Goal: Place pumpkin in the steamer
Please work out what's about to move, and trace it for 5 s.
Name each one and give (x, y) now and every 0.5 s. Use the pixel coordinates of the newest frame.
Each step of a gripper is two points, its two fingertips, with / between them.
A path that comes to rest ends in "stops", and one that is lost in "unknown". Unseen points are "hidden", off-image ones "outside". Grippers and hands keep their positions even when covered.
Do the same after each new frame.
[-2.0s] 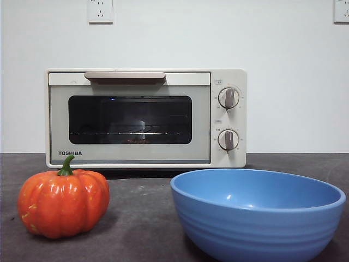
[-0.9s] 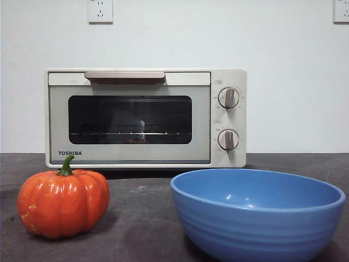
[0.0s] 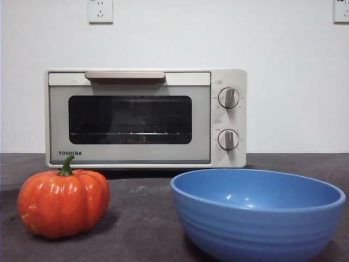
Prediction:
orange pumpkin: (63, 202) (63, 202) (63, 202) (63, 202) (63, 202) (63, 203) (72, 178) (139, 84) (230, 113) (248, 195) (250, 203)
right black gripper: outside (326, 0)/(339, 14) (263, 0)/(287, 11) (108, 22)/(155, 41) (34, 117)/(93, 129) (18, 185)/(85, 174) (32, 186)/(100, 165) (104, 83)/(165, 76) (201, 119)/(256, 103) (218, 214)/(268, 181) (224, 198)/(274, 168)

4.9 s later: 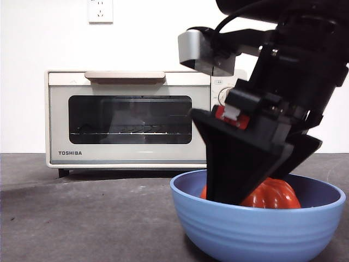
toaster oven door with glass window: (129, 118) (129, 118) (129, 118) (129, 118) (129, 118) (128, 118) (120, 127) (115, 163) (113, 176) stops
right black gripper: (216, 224)/(267, 187) (253, 97)/(298, 96) (286, 63)/(330, 72) (296, 55)/(340, 66) (297, 54)/(341, 64) (295, 53)/(339, 64) (295, 53)/(339, 64) (293, 50)/(338, 66) (291, 65)/(339, 84) (286, 117)/(334, 134) (291, 184)/(323, 191)
left black gripper: outside outside (87, 25)/(91, 21) (106, 55)/(109, 51) (115, 73)/(118, 71) (123, 74)/(127, 71) (113, 100)/(118, 98) (93, 109)/(99, 107) (63, 50)/(70, 46) outside outside

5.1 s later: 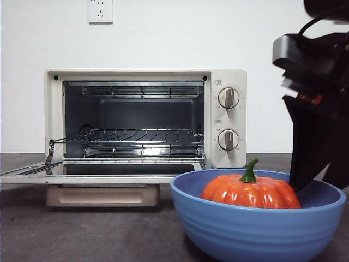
orange pumpkin: (250, 203) (254, 200) (191, 100) (139, 92) (142, 105) (153, 111) (155, 116) stops
blue ribbed bowl: (258, 214) (263, 212) (191, 107) (138, 99) (141, 110) (153, 116) (155, 120) stops
right black gripper: (292, 192)/(322, 198) (300, 205)/(317, 205) (242, 104)/(253, 104) (181, 96)/(184, 97) (178, 110)/(181, 111) (188, 112)/(191, 114) (182, 112)/(196, 115) (183, 82)/(198, 86) (202, 27)/(219, 31) (240, 0)/(258, 2) (247, 0)/(265, 6)

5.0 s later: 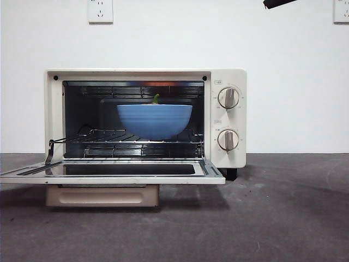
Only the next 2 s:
orange pumpkin: (155, 116) (155, 116) (155, 116) (155, 116) (159, 109)
blue ribbed bowl: (155, 121) (155, 121) (155, 121) (155, 120) (159, 112)
toaster oven door with glass window: (113, 176) (113, 176) (113, 176) (114, 175) (119, 145)
left black gripper: outside outside (4, 179)/(8, 175) (12, 192)/(16, 188) (29, 166)/(33, 161)

